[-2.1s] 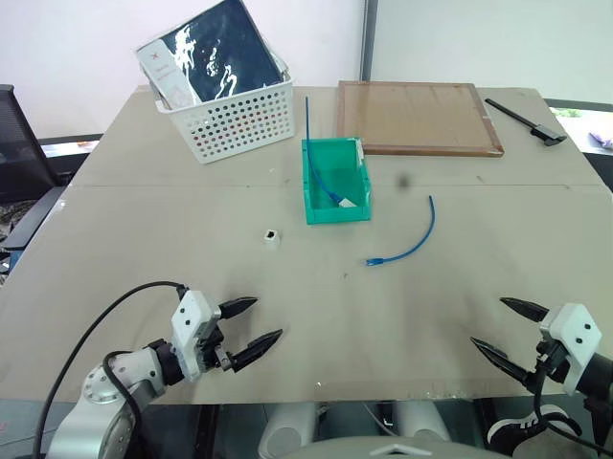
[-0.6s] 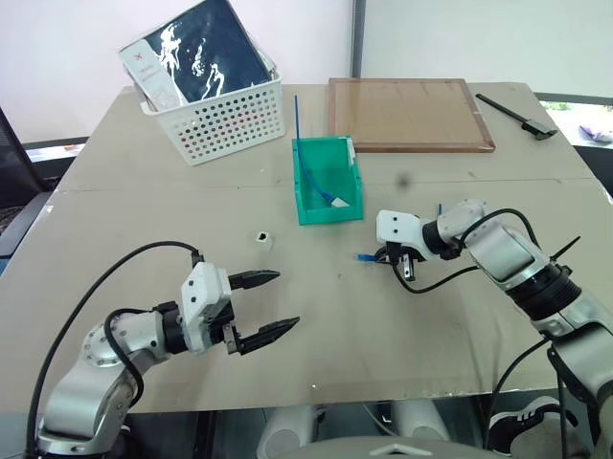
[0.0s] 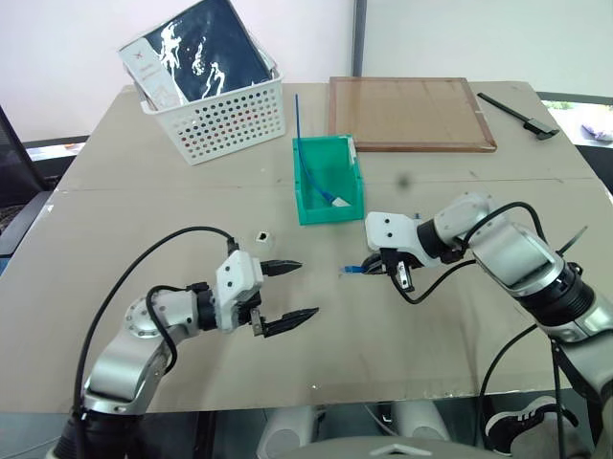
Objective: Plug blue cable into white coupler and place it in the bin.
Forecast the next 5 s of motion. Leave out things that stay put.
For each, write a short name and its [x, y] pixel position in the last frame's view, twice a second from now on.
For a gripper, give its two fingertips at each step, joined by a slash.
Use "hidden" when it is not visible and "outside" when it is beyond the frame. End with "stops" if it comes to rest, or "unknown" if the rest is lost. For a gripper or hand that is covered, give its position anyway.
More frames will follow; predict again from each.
blue network cable: [397, 257] [384, 256] [382, 256] [384, 255] [385, 254] [409, 221] [438, 169] [447, 165] [449, 158] stops
left gripper: [303, 265]/[319, 308] [299, 265]/[314, 307] [303, 258]/[315, 298] [316, 256]/[325, 286] [330, 264]/[334, 278] [353, 240]/[357, 247] [370, 205]/[374, 213] [374, 205]/[378, 214] [360, 194]/[369, 213] [310, 192]/[330, 224] [243, 227]/[269, 250]
right gripper: [362, 266]/[362, 273] [353, 257]/[351, 279] [393, 255]/[384, 301] [433, 263]/[415, 315] [449, 271]/[421, 317] [431, 253]/[404, 275] [393, 208]/[380, 207] [381, 195]/[373, 194] [379, 193]/[375, 195] [377, 193]/[373, 195] [382, 195]/[379, 197]

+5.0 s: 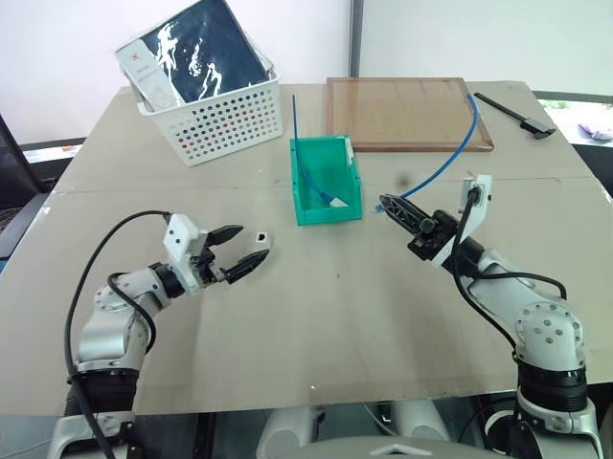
blue network cable: [448, 161] [449, 164] [453, 164] [428, 162] [395, 160] [349, 170] [327, 186] [316, 194] [315, 195] [302, 212] [290, 227]
small white coupler: [263, 241] [264, 242] [265, 240] [286, 246] [311, 254] [334, 264] [338, 267] stops
left gripper: [243, 227]/[269, 250] [257, 225]/[285, 246] [246, 233]/[284, 241] [274, 243]/[300, 251] [310, 253]/[321, 262] [338, 263]/[342, 274] [341, 265]/[345, 276] stops
right gripper: [382, 195]/[379, 197] [383, 199]/[379, 201] [385, 199]/[382, 201] [378, 210]/[374, 215] [367, 225]/[363, 232] [347, 242]/[344, 251] [337, 249]/[337, 258] [332, 253]/[333, 261] [334, 251]/[336, 259] [334, 256]/[337, 265] [330, 259]/[333, 268]

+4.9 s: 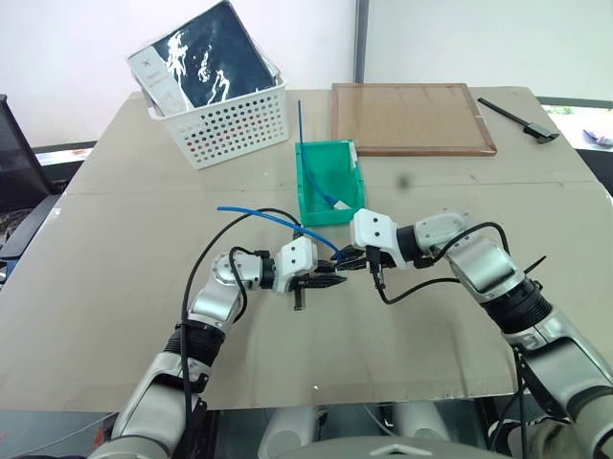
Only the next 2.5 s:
blue network cable: [289, 226] [295, 230] [298, 227] [300, 217] [269, 120] [275, 94]
small white coupler: [340, 271] [342, 273] [342, 273] [345, 273] [330, 194] [333, 169]
left gripper: [343, 269]/[348, 279] [344, 271]/[349, 281] [344, 272]/[349, 282] [347, 271]/[351, 280] [334, 195]/[339, 202] [339, 170]/[343, 174]
right gripper: [329, 258]/[332, 267] [332, 261]/[336, 271] [332, 262]/[336, 271] [346, 253]/[341, 290] [429, 251]/[397, 288] [469, 251]/[426, 288]

